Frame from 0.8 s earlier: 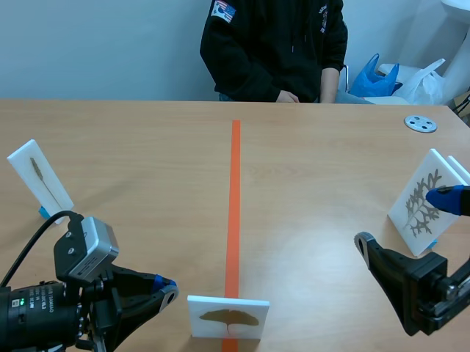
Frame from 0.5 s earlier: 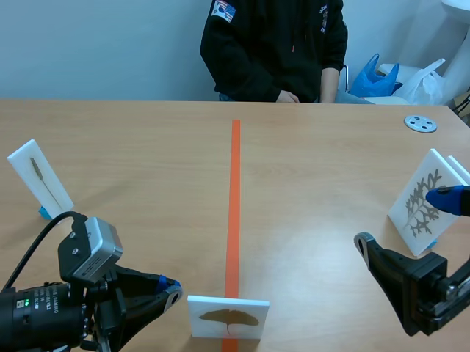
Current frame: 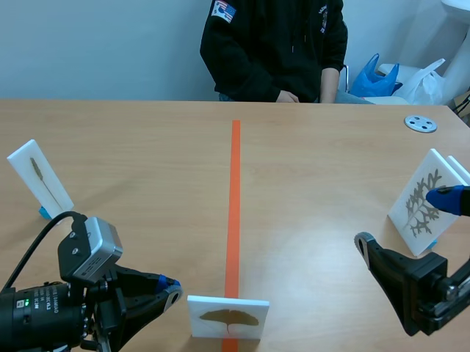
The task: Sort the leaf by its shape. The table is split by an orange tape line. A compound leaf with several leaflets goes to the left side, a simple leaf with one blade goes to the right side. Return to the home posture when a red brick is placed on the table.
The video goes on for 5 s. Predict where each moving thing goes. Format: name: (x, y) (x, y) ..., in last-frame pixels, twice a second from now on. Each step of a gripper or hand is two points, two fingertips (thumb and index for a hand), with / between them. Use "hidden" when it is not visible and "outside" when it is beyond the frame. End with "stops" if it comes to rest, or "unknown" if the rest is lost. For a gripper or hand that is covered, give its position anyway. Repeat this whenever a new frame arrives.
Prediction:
robot's left gripper: (180, 290)/(180, 290) (174, 279)/(174, 279) (131, 229)/(131, 229) (65, 244)/(65, 244) outside outside outside outside (45, 257)/(75, 331) (101, 282)/(126, 349) (163, 288)/outside

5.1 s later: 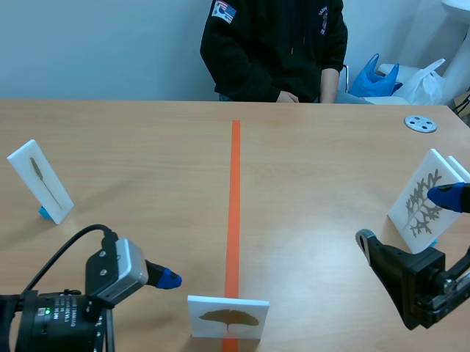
white card with ginkgo leaf: (228, 318) (227, 315) (227, 313) (209, 291) (165, 240) (78, 211) (54, 221) (54, 231) stops
hand on the left: (298, 100)/(298, 105) (298, 100)/(298, 105) (299, 100)/(299, 105) (299, 100)/(299, 105) (299, 100)/(299, 105) (299, 100)/(299, 105) (299, 100)/(299, 105) (301, 99)/(302, 105) (303, 98)/(306, 104) (306, 98)/(309, 104) (310, 99)/(311, 105)
robot's left gripper: (176, 288)/outside (209, 281)/(236, 346) (214, 303)/(224, 326) (222, 309)/(223, 310) (181, 239)/(182, 240) (68, 211)/(69, 211) (52, 225)/(53, 225) (32, 231)/(68, 230) (26, 177)/(87, 186) (81, 178)/(133, 220) (99, 213)/(154, 248)
robot's right gripper: (366, 233)/(433, 196) (366, 234)/(433, 196) (366, 234)/(433, 196) (366, 234)/(433, 196) (366, 234)/(433, 196) (366, 234)/(433, 196) (366, 234)/(433, 196) (366, 234)/(433, 196) (366, 234)/(433, 196) (366, 234)/(433, 196) (378, 228)/(446, 191)

